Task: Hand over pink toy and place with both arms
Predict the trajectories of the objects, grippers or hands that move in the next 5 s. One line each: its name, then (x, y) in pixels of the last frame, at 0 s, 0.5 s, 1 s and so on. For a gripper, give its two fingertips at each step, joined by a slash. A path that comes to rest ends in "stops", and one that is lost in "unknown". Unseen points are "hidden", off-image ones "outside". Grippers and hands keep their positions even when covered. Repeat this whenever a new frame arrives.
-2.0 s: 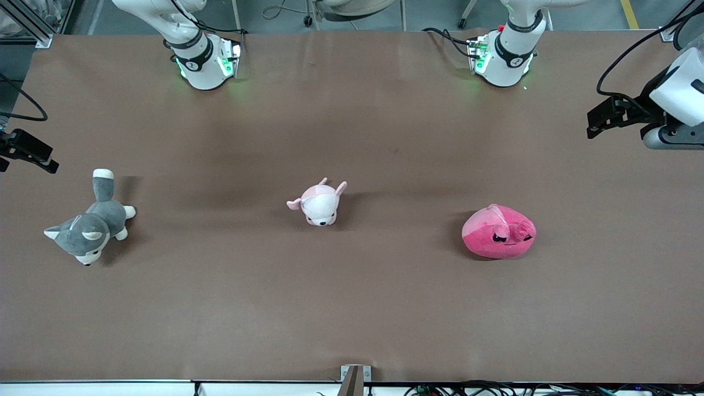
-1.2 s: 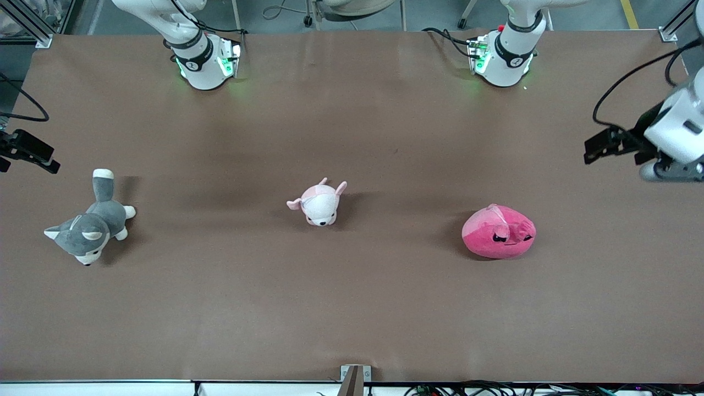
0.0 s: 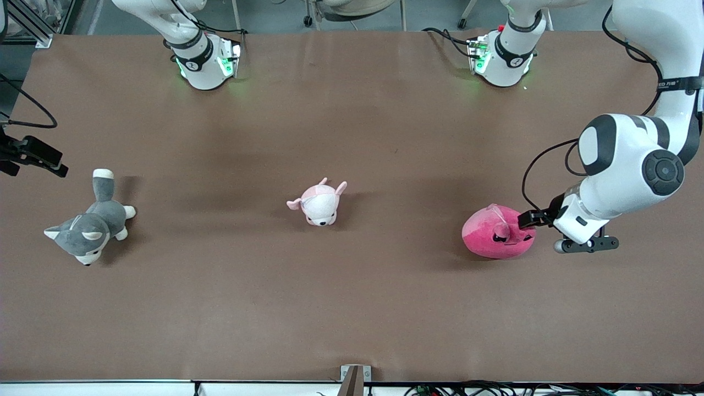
bright pink round plush toy: (498, 232) (476, 230) (454, 228) (430, 226) (364, 194) (296, 183) (252, 175) (232, 168) stops
robot's left gripper: (521, 227)/(549, 225) (524, 229)/(534, 228) (506, 229)/(509, 228) (447, 211)/(450, 211) (369, 176)/(372, 176) (296, 160)/(299, 160) (251, 152)/(253, 152) (226, 143)/(228, 143) stops
robot's right gripper: (18, 171)/(63, 173) (16, 172)/(62, 174) (13, 171)/(59, 174) (13, 171)/(60, 174) (13, 171)/(60, 173) (13, 171)/(60, 173) (43, 165)/(85, 164) (120, 167)/(140, 164) (152, 169)/(167, 166) (178, 160)/(193, 155) (190, 162)/(206, 157)

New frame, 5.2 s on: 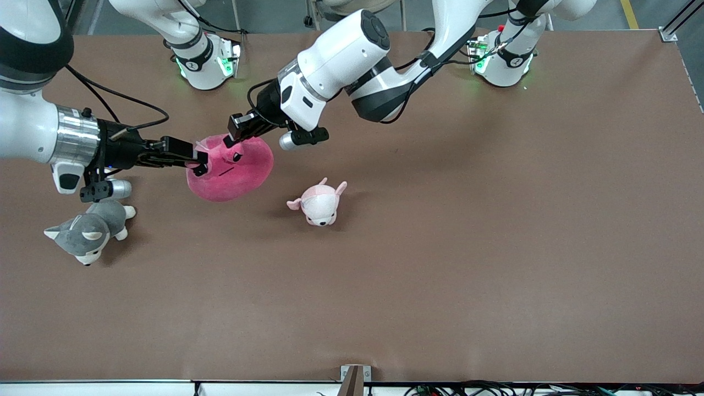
bright pink round plush toy: (230, 168) (233, 168) (231, 171) (211, 183) (165, 206) (184, 210) (202, 214) stops
robot's left gripper: (225, 145)/(228, 144) (226, 147)/(229, 146) (222, 147)/(233, 146) (228, 164)/(256, 158) (304, 221)/(333, 207) (395, 234)/(429, 220) (466, 217)/(505, 206) (512, 214)/(555, 204) (577, 177)/(624, 172) (578, 139)/(624, 135) (572, 119)/(619, 117)
robot's right gripper: (193, 162)/(208, 158) (203, 161)/(206, 160) (204, 161)/(207, 160) (193, 165)/(196, 164) (148, 197)/(150, 196) (171, 204)/(173, 204) (181, 208)/(183, 208) (187, 209)/(189, 209) (175, 215)/(184, 216) (115, 220)/(140, 218) (60, 195)/(99, 197)

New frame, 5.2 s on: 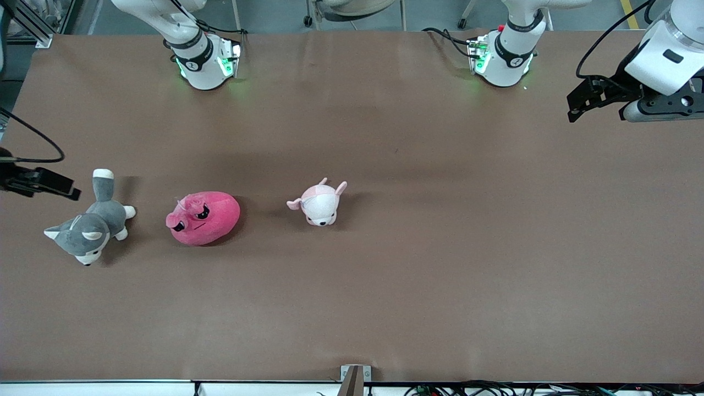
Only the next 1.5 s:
robot's right gripper: (36, 193)/(78, 196) outside/(41, 192) outside/(40, 183) (9, 158)/(53, 162)

